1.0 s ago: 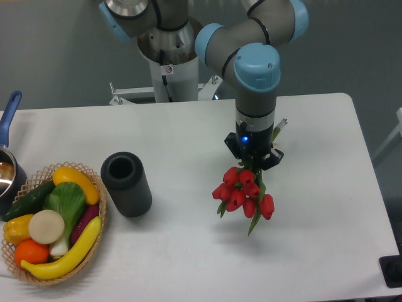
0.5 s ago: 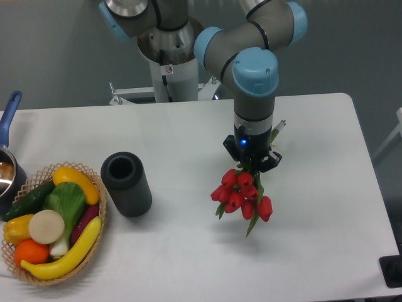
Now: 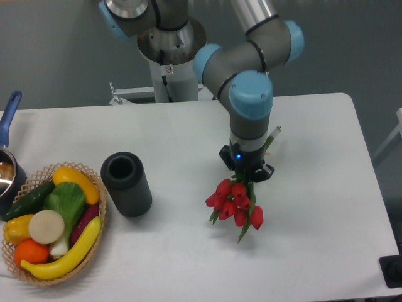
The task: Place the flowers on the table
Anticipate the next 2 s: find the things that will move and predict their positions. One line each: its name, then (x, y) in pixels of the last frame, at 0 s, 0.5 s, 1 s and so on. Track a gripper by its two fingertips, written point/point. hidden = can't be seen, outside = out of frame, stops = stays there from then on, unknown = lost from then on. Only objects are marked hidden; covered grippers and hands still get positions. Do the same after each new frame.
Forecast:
bunch of red tulips: (241, 194) (235, 205) (232, 210) (232, 212) (231, 214)
gripper: (248, 181)/(243, 179) (241, 195)/(236, 192) (243, 199)/(234, 194) (251, 203)/(229, 191) (270, 200)/(238, 185)

